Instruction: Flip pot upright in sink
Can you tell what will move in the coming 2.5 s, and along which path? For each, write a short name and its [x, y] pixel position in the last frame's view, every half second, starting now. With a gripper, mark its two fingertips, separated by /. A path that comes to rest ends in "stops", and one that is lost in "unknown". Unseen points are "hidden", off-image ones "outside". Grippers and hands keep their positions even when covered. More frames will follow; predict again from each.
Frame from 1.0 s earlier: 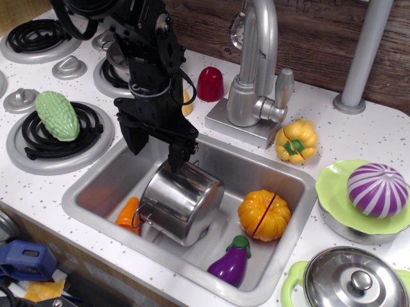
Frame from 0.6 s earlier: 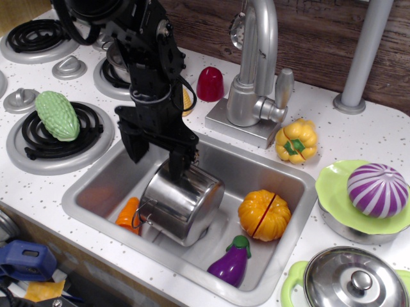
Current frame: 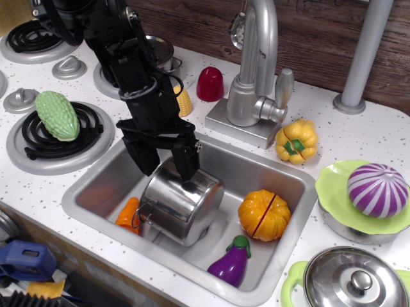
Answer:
steel pot: [181, 201] [181, 201] [183, 205] [185, 205] [173, 198] [177, 207]
black robot gripper: [149, 175]/[187, 180] [153, 182]/[195, 185] [163, 184]/[193, 182] [180, 186]/[193, 189] [183, 189]/[198, 197] [177, 200]/[201, 203]

